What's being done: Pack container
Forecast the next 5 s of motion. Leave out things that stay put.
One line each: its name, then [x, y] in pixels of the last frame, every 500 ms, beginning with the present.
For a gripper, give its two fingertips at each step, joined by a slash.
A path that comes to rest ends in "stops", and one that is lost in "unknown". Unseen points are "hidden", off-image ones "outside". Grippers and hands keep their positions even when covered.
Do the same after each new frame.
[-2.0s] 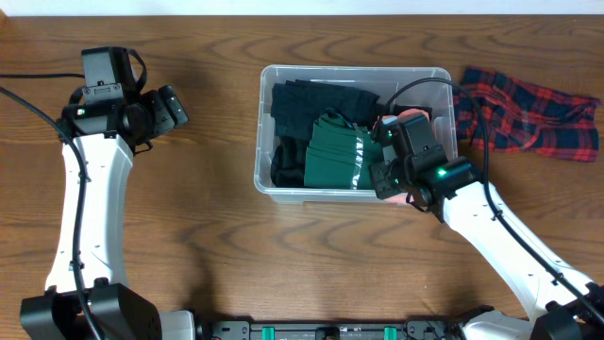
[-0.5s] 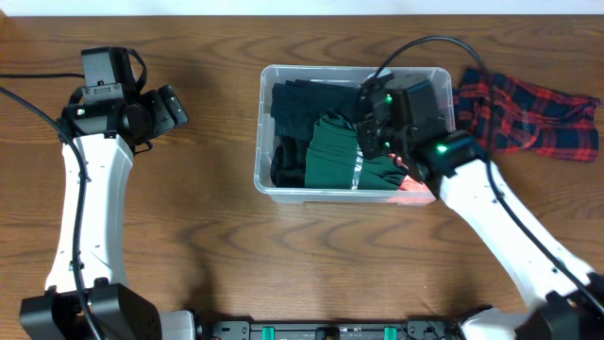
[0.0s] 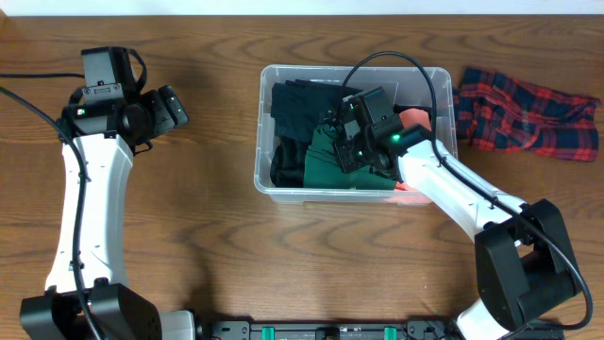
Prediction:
robot's right gripper: [336, 151]/[343, 148] [328, 129]/[333, 127] [316, 144]/[321, 141] [311, 151]/[316, 149] [336, 130]/[346, 125] [355, 158]/[364, 154] [351, 155]/[359, 152] [437, 115]/[459, 116] [570, 118]/[598, 135] [590, 100]/outside [550, 113]/[590, 131]

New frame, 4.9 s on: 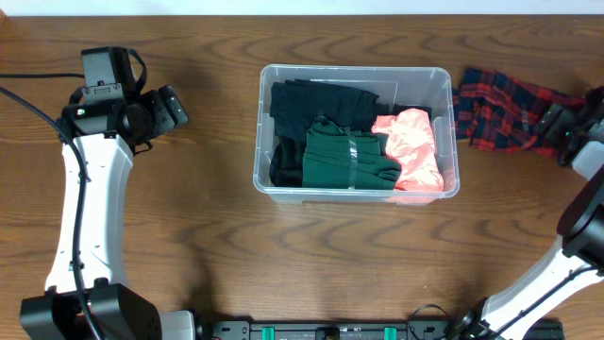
red and navy plaid cloth: [522, 115] [526, 118] [528, 119] [528, 119] [528, 119] [527, 118] [527, 115] [533, 100] [542, 72] [465, 68] [389, 64]
robot's right gripper: [550, 113]/[589, 132] [559, 118]/[598, 138] [586, 115]/outside [591, 122]/outside [570, 129]/outside [569, 133]/[580, 140] [574, 133]/[575, 133] outside [595, 46]/[596, 46] [531, 36]/[532, 36] [427, 33]/[428, 33]

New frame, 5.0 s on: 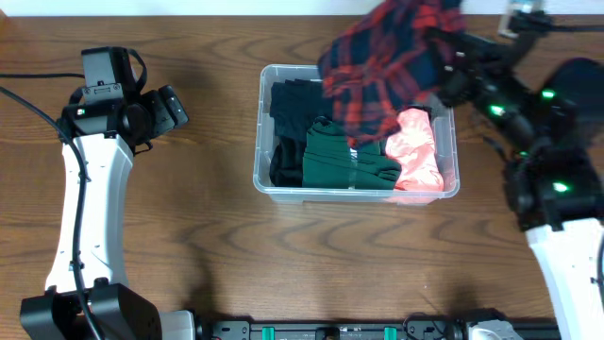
red and navy plaid cloth: [389, 64] [338, 76] [310, 88] [317, 99] [324, 111] [330, 119] [336, 123] [338, 125] [343, 128] [347, 128] [350, 128]
robot's right gripper: [427, 33]/[428, 33] [349, 41]/[350, 41] [339, 47]/[340, 47] [348, 66]/[349, 66] [365, 89]/[366, 89] [382, 100]/[383, 100] [401, 105]/[402, 105] [407, 105]/[409, 105] [410, 114]/[412, 114] [419, 116]/[421, 116] [394, 119]/[444, 117]

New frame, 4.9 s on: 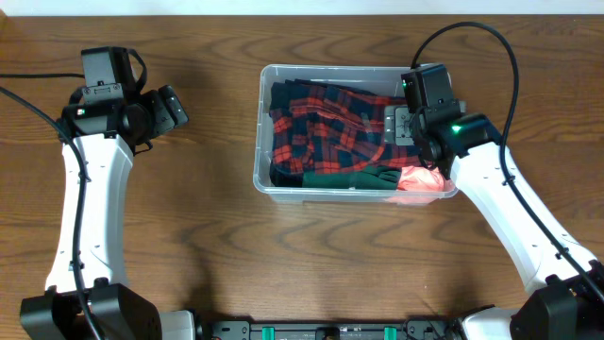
clear plastic bin: [356, 133] [356, 133] [356, 133] [356, 133] [355, 133] [355, 132] [355, 132] [354, 131] [349, 124] stops
robot's right gripper: [395, 118]/[443, 117] [375, 113]/[422, 101] [353, 113]/[353, 113] [330, 137]/[330, 137] [331, 135]/[331, 135] [347, 147]/[348, 146] [354, 151]/[358, 148] [350, 156]/[356, 153] [346, 147]/[347, 147] [347, 147]/[347, 147] [343, 109]/[343, 109]

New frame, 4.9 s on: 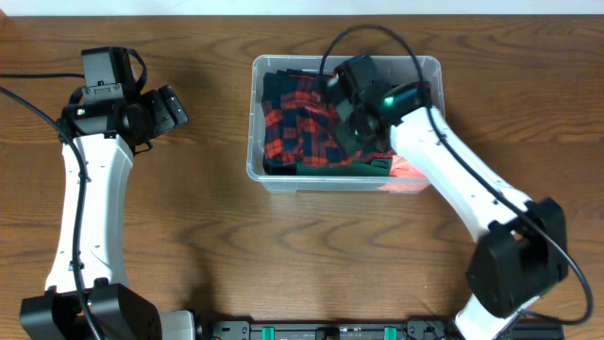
robot's right gripper: [347, 131]/[347, 131] [332, 56]/[332, 56] [325, 124]/[325, 124] [326, 122]/[326, 122] [365, 89]/[365, 89] [406, 99]/[407, 98] [396, 131]/[401, 130] [395, 140]/[395, 140] [410, 131]/[416, 130] [436, 134]/[450, 132] [478, 166]/[497, 163]

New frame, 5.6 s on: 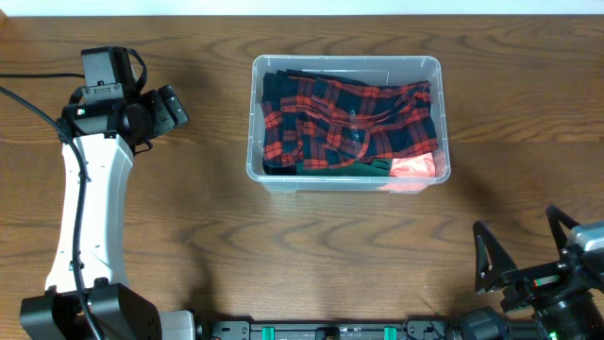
robot's right gripper: [477, 221]/[544, 209] [466, 231]/[528, 214] [461, 236]/[519, 221] [459, 239]/[512, 231] [451, 231]/[501, 224] [447, 214]/[495, 208] [440, 199]/[486, 192] [435, 191]/[480, 182] [431, 188]/[474, 176] [416, 193]/[457, 189] [451, 185]/[493, 193]

